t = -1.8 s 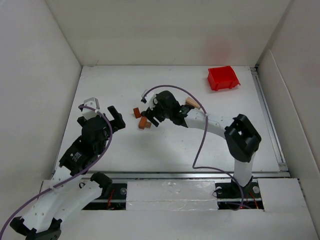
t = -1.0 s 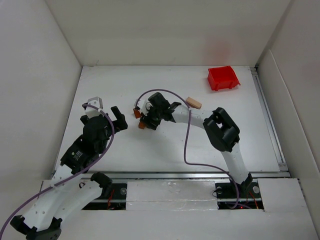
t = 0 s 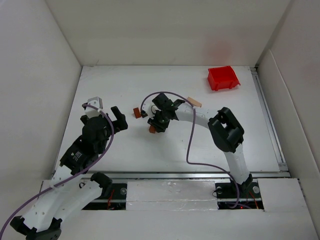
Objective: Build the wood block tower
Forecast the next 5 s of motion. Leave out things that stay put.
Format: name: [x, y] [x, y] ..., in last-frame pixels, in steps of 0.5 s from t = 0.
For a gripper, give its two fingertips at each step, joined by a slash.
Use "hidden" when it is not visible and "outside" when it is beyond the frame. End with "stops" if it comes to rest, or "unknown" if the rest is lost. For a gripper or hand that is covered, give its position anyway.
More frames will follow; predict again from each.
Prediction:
orange arch block: [153, 128] [148, 125] [134, 130] [131, 131] stops
small tan wood block: hidden hidden [161, 124] [180, 100] [191, 88] [197, 89] [195, 96] [195, 97] [193, 100] stops
robot's right gripper: [158, 132]/[159, 128] [157, 128]/[158, 123] [165, 134]/[166, 129] [182, 103]/[185, 99] [192, 91]/[196, 87] [199, 93]/[202, 90] [196, 101]/[199, 98] [195, 101]/[198, 97] [194, 103]/[197, 100] stops

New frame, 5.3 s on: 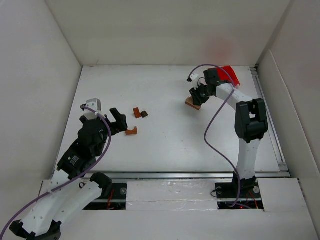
small dark brown block: [144, 114] [144, 114] [144, 114] [144, 114] [144, 114] hidden hidden hidden hidden [156, 115] [156, 120]
robot's left gripper: [105, 119]/[125, 115] [105, 119]/[125, 115] [106, 119]/[126, 116] [108, 120]/[128, 116] [103, 122]/[122, 115] [103, 122]/[123, 115] [104, 122]/[124, 116] [105, 121]/[125, 116] [106, 121]/[126, 116] [123, 117]/[141, 113] [146, 118]/[159, 116]
robot's right gripper: [194, 104]/[197, 101] [193, 105]/[197, 101] [191, 108]/[199, 98] [170, 97]/[183, 83] [148, 106]/[161, 97] [139, 119]/[152, 111] [142, 117]/[150, 111] [143, 115]/[148, 112] [151, 121]/[155, 117] [155, 117]/[157, 112] [155, 127]/[155, 120]

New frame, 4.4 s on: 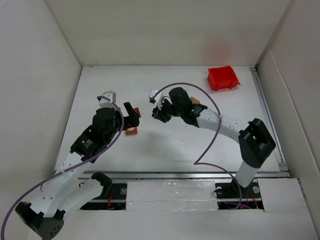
small dark brown block: [155, 114] [156, 119] [156, 124] [158, 123] [158, 123] [153, 119] [147, 110] [144, 106] [144, 104] [143, 103] [142, 102]
robot's left gripper: [119, 117]/[138, 114] [144, 117]/[158, 115] [152, 119]/[159, 118] [153, 121]/[159, 120] [156, 121]/[158, 121] [153, 117]/[155, 117] [144, 106]/[146, 105] [141, 104]/[143, 102] [142, 103]/[143, 101] [141, 102]/[143, 100] [140, 100]/[141, 98]
robot's right gripper: [154, 117]/[156, 112] [156, 126]/[156, 118] [154, 129]/[154, 122] [156, 127]/[156, 120] [155, 128]/[155, 121] [155, 130]/[159, 110] [143, 126]/[157, 114] [143, 109]/[155, 104] [140, 107]/[150, 102] [138, 108]/[148, 102] [139, 103]/[144, 101]

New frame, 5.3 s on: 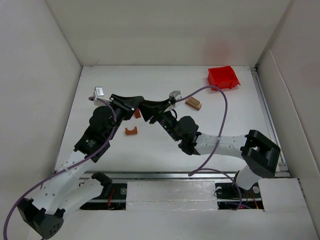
small dark brown block: [141, 101] [140, 101] [142, 105] [146, 110] [148, 111] [149, 112] [149, 112] [149, 112] [149, 112] [151, 110] [165, 99]
robot's left gripper: [139, 99]/[140, 97] [138, 99]/[140, 97] [142, 105]/[145, 101] [145, 109]/[147, 107] [149, 111]/[150, 110] [149, 111]/[150, 109] [148, 111]/[150, 109] [148, 111]/[150, 109] [148, 111]/[150, 109] [148, 111]/[150, 109] [141, 113]/[153, 104]
robot's right gripper: [138, 102]/[143, 100] [138, 104]/[142, 99] [141, 109]/[143, 103] [147, 114]/[147, 107] [149, 122]/[150, 102] [150, 118]/[152, 106] [149, 117]/[150, 107] [148, 116]/[149, 109] [148, 116]/[149, 108] [148, 115]/[149, 108] [148, 113]/[149, 106]

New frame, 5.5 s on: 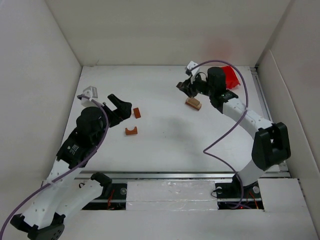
small dark brown block: [180, 86] [196, 90] [195, 93] [180, 106] [168, 113] [164, 113] [164, 113] [164, 113] [180, 99] [195, 90] [195, 95]
robot's left gripper: [112, 111]/[129, 103] [113, 119]/[131, 116] [114, 119]/[132, 116] [144, 116]/[156, 111] [160, 113]/[166, 110] [162, 111]/[163, 111] [160, 112]/[162, 111] [159, 113]/[164, 111] [135, 107]/[149, 99] [117, 113]/[135, 109] [118, 117]/[136, 115]
robot's right gripper: [179, 88]/[182, 84] [194, 92]/[198, 88] [193, 96]/[196, 92] [178, 104]/[178, 98] [166, 120]/[166, 113] [164, 116]/[164, 109] [162, 117]/[162, 111] [161, 117]/[161, 111] [178, 102]/[181, 97] [196, 90]/[199, 86] [193, 97]/[196, 94]

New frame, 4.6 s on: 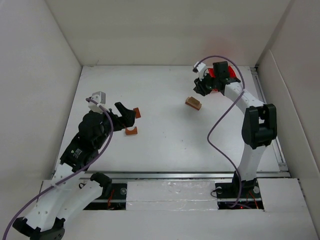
small dark brown block: [197, 89] [195, 96] [194, 98] [195, 98] [194, 99] [194, 100] [194, 100] [194, 100] [194, 100] hidden hidden
robot's left gripper: [117, 115]/[135, 111] [118, 117]/[136, 115] [119, 118]/[137, 116] [120, 118]/[138, 116] [120, 118]/[138, 116] [121, 118]/[139, 116] [121, 118]/[139, 117] [121, 118]/[139, 117] [121, 118]/[139, 117] [118, 120]/[137, 116] [123, 123]/[140, 116]
robot's right gripper: [196, 91]/[199, 88] [192, 98]/[195, 95] [193, 100]/[196, 97] [194, 100]/[197, 97] [193, 101]/[197, 98] [193, 101]/[197, 98] [193, 101]/[196, 98] [193, 101]/[196, 98] [190, 105]/[199, 95] [178, 89]/[193, 78] [161, 104]/[176, 94]

